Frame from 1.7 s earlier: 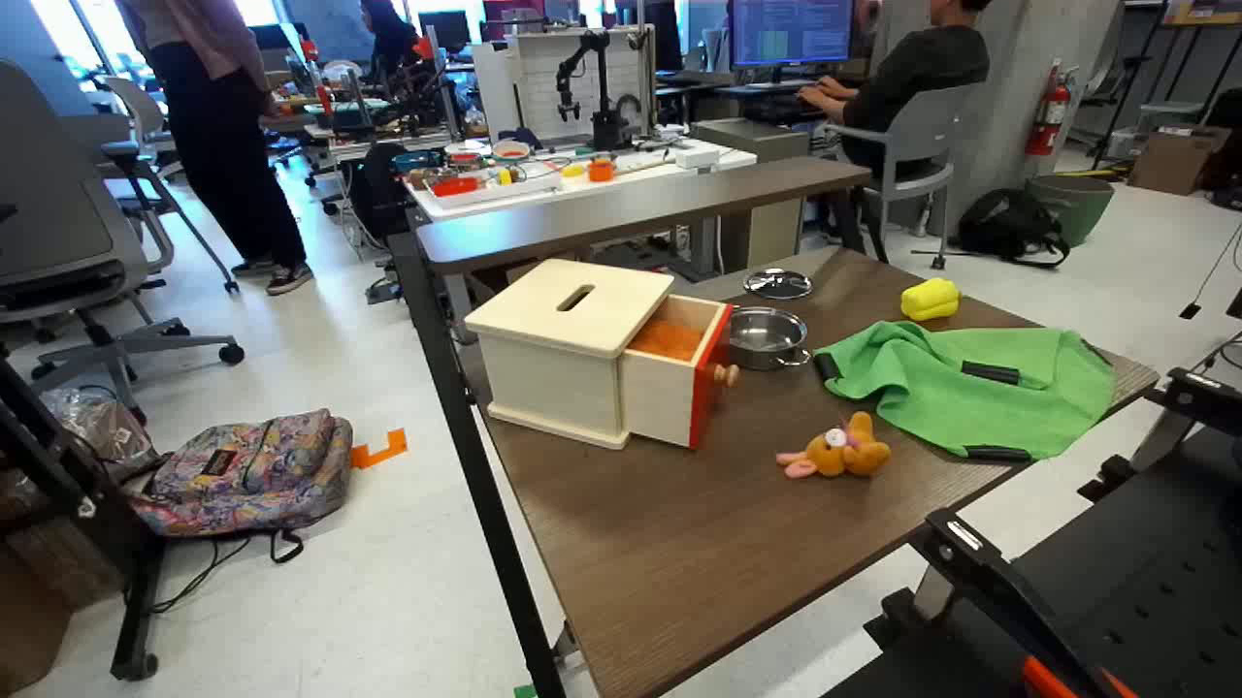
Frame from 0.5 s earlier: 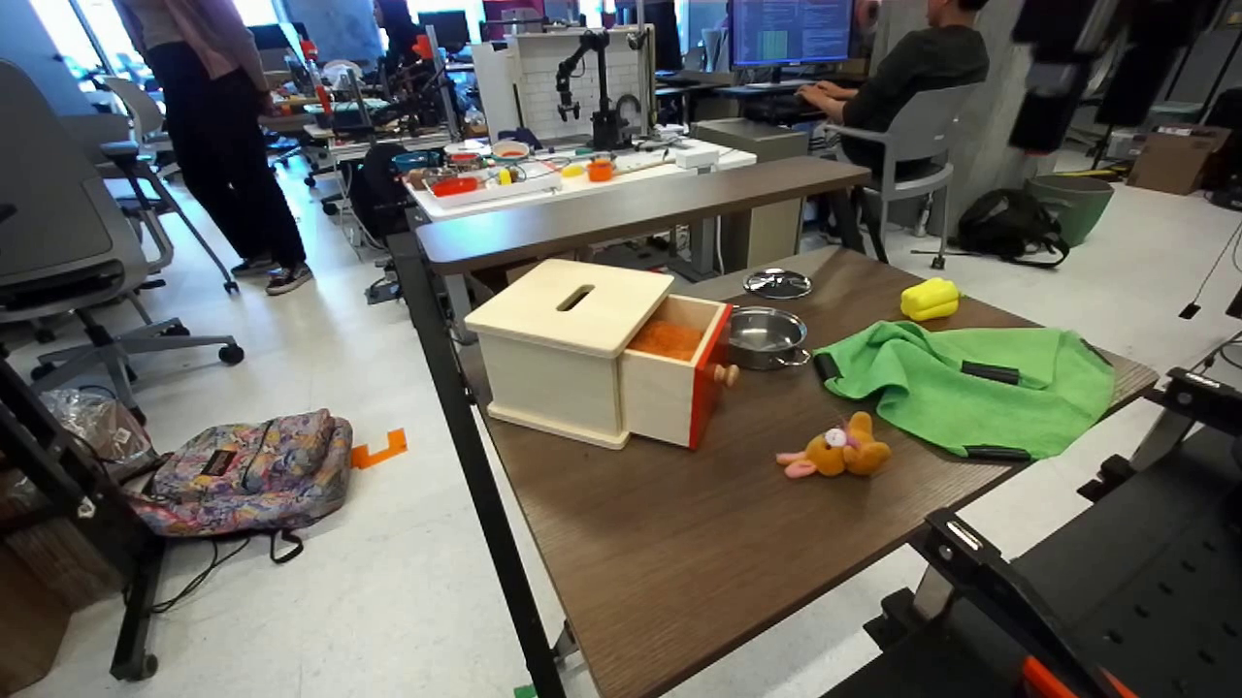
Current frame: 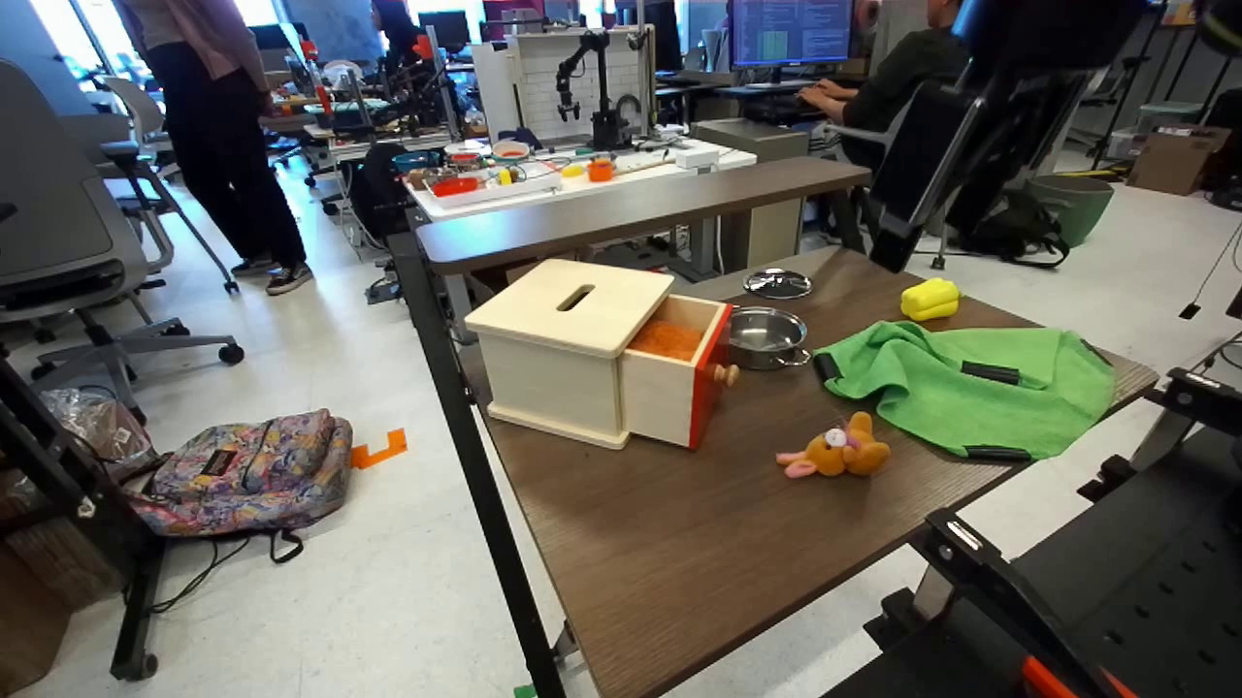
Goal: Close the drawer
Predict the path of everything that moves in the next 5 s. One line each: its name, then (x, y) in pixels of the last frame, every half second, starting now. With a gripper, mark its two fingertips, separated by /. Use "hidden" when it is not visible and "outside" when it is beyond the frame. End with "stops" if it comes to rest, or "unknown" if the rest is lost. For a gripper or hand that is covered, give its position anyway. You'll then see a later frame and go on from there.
gripper: (955, 228)/(888, 263) (914, 285)/(854, 324) (901, 270)/(849, 315) (820, 311)/(777, 364) (786, 323)/(746, 369) (777, 337)/(741, 382) (770, 349)/(736, 395) (747, 374)/(730, 400) (739, 385)/(730, 399) (730, 380)/(721, 394) (718, 374)/(708, 387)

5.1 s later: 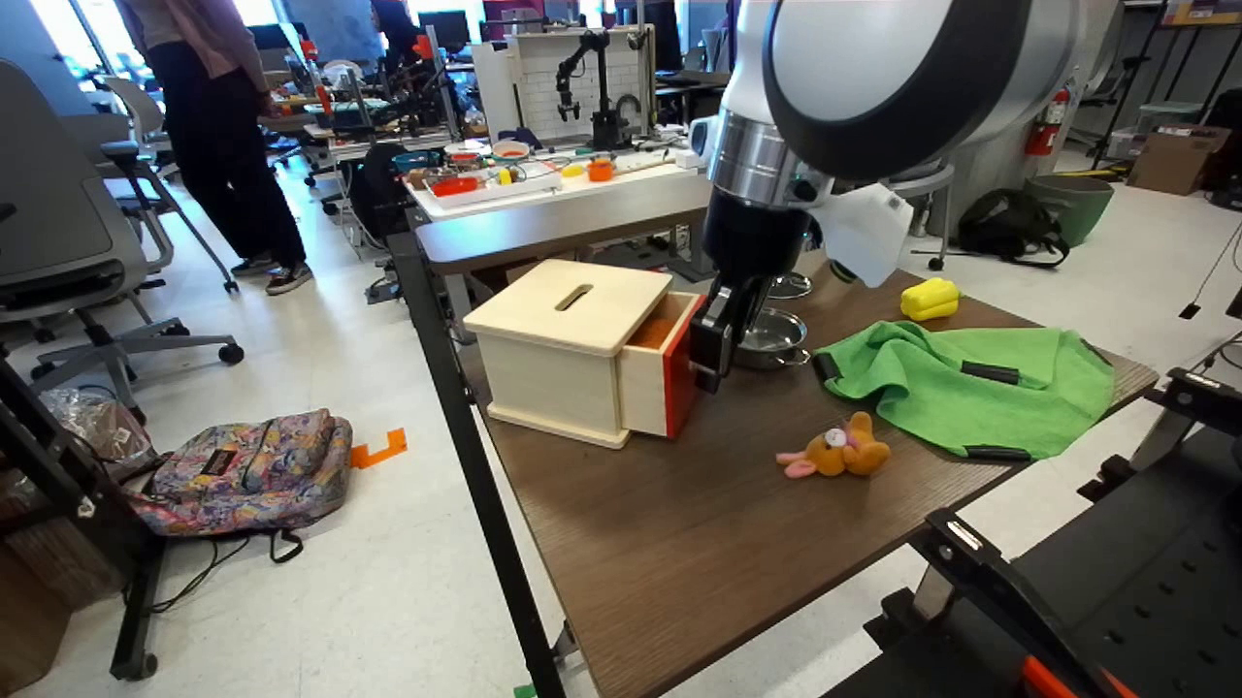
wooden drawer with red front: (637, 359) (614, 356) (592, 353) stops
orange plush bunny: (838, 450) (838, 450) (838, 450) (838, 450) (838, 450) (838, 450) (838, 450) (838, 450) (837, 449) (834, 442) (823, 382)
gripper: (716, 373)/(706, 387) (697, 369)/(687, 382) (670, 363)/(659, 376) (668, 348)/(648, 372) (681, 331)/(642, 374) (705, 352)/(669, 398) (788, 384)/(763, 438) (858, 419)/(853, 487) (861, 443)/(862, 480) (856, 444)/(856, 458) (851, 386)/(850, 399)

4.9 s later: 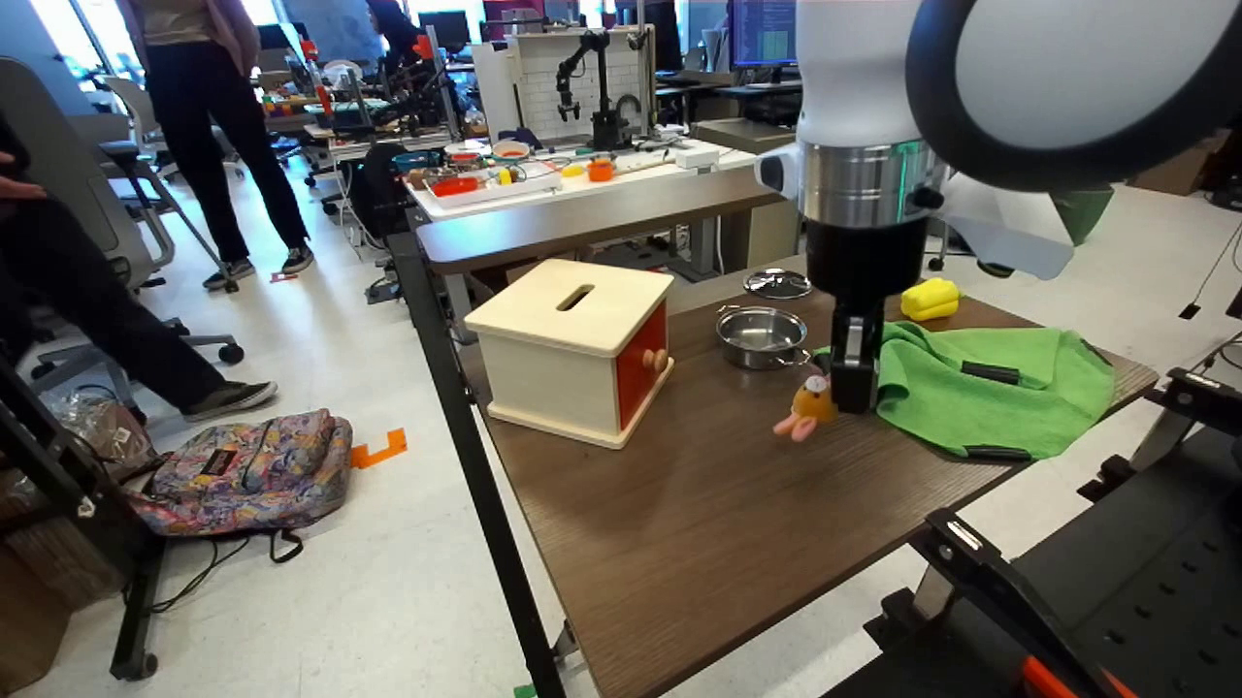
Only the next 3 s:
orange plush bunny: (827, 396) (801, 296) (781, 290) (762, 291) (761, 305) (762, 320) (763, 332)
gripper: (852, 398)/(850, 411) (831, 301)/(826, 311) (800, 262)/(793, 271) (787, 294)/(780, 302) (780, 313)/(773, 321) (784, 305)/(766, 325) (790, 288)/(757, 325)

